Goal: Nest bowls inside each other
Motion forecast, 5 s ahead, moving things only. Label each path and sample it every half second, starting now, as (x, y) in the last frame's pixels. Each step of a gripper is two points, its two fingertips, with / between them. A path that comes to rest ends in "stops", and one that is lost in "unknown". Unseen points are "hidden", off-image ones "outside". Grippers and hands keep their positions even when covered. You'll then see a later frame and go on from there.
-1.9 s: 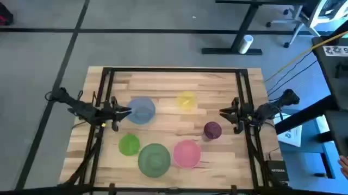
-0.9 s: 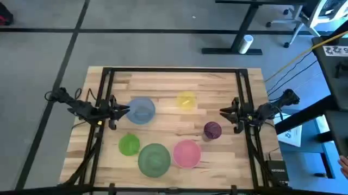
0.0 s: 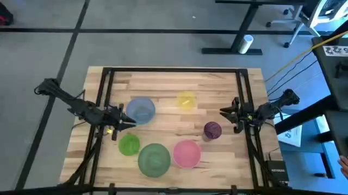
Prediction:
blue bowl: (141, 111) (141, 111) (141, 111) (141, 111) (141, 111) (141, 111) (141, 111) (141, 111) (140, 111) (144, 116) (149, 122)
large dark green bowl: (154, 160) (154, 160) (154, 160) (154, 160) (154, 160) (151, 157) (152, 140) (147, 124) (143, 109) (145, 112) (150, 119)
left gripper: (136, 122)/(136, 126) (141, 140)/(140, 144) (146, 141)/(141, 146) (148, 142)/(140, 148) (147, 146)/(140, 151) (144, 146)/(142, 147) (144, 129)/(142, 131) (141, 115)/(139, 116) (137, 100)/(136, 102) (140, 103)/(138, 105) (144, 111)/(142, 112)

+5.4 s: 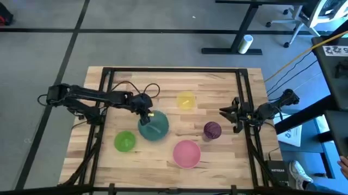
blue bowl: (153, 126) (159, 131) stops
large dark green bowl: (153, 125) (159, 131) (162, 132) stops
left gripper: (147, 116)/(145, 118) (153, 121)/(151, 123) (157, 121)/(152, 125) (149, 121)/(142, 127) (144, 122)/(137, 128) stops
right gripper: (219, 109)/(219, 113) (220, 109)/(220, 113) (221, 108)/(221, 112) (223, 109)/(223, 113) (222, 113)/(223, 116) (220, 118)/(221, 122) (213, 127)/(214, 131) (201, 137)/(204, 141) (192, 142)/(197, 147) (189, 142)/(196, 147) (191, 145)/(197, 144)

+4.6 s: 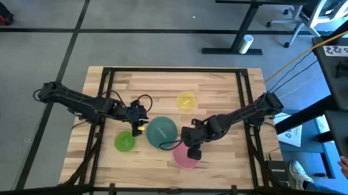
pink bowl: (187, 154) (187, 154) (187, 154) (187, 154) (187, 154) (186, 156) (179, 150) (169, 140) (163, 135) stops
left gripper: (146, 122)/(139, 128) (146, 122)/(139, 128) (146, 122)/(139, 128) (146, 122)/(139, 128) (145, 122)/(138, 129) (144, 122)/(137, 129) (142, 125)/(135, 131) (141, 127)/(134, 133) stops
right gripper: (189, 142)/(196, 147) (191, 145)/(198, 144) (192, 146)/(198, 145) (194, 146)/(197, 145) (194, 145)/(196, 145) (194, 146)/(196, 146) (187, 140)/(189, 139) (177, 130)/(179, 129) (171, 126)/(173, 125) stops

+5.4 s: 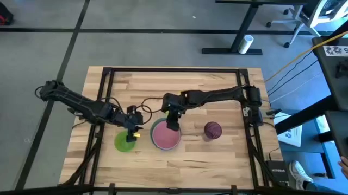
small lime green bowl: (125, 141) (125, 141) (125, 141) (125, 141) (125, 139) (125, 138) (128, 138) (132, 138) (139, 134) (150, 130) (160, 132)
left gripper: (143, 128)/(135, 135) (138, 130)/(130, 137) (133, 132)/(125, 138) (129, 134)/(120, 139) (126, 133)/(120, 137) (124, 133)/(120, 135) (125, 133)/(122, 135) (127, 132)/(124, 134) (133, 129)/(131, 131) (144, 125)/(142, 127) (153, 127)/(151, 129)
right gripper: (172, 125)/(176, 123) (173, 119)/(178, 118) (173, 113)/(180, 114) (174, 108)/(181, 110) (175, 108)/(182, 110) (176, 108)/(183, 110) (176, 107)/(183, 110) (177, 107)/(184, 109) (180, 105)/(187, 108) (182, 103)/(189, 106) (182, 101)/(189, 104)

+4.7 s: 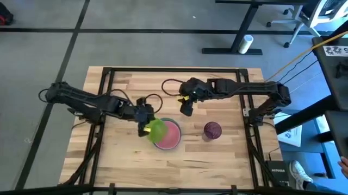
left gripper: (150, 125)/(147, 127) (156, 128)/(153, 130) (153, 125)/(151, 127) (154, 126)/(152, 128) (154, 127)/(152, 129) (155, 128)/(153, 131) (154, 128)/(152, 131) (153, 128)/(151, 131) (156, 128)/(151, 131) (157, 127)/(150, 131) (154, 125)/(149, 130)

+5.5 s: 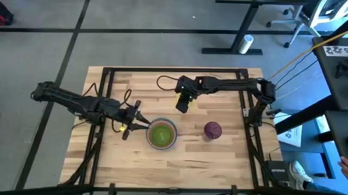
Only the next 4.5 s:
small yellow bowl: (186, 101) (186, 101) (186, 101) (186, 101) (184, 99) (183, 100) (175, 109) (166, 124) (165, 129) (166, 131)
left gripper: (151, 123)/(149, 128) (150, 126)/(149, 131) (150, 126)/(149, 131) (150, 126)/(149, 131) (150, 126)/(149, 131) (148, 121)/(147, 126) (148, 118)/(147, 123) (148, 115)/(147, 120) stops
right gripper: (184, 101)/(192, 97) (185, 101)/(193, 97) (186, 101)/(193, 97) (187, 101)/(192, 99) (188, 99)/(191, 98) (188, 99)/(190, 99) (181, 110)/(183, 109) (172, 124)/(175, 124) (172, 129)/(174, 129) (172, 131)/(175, 131)

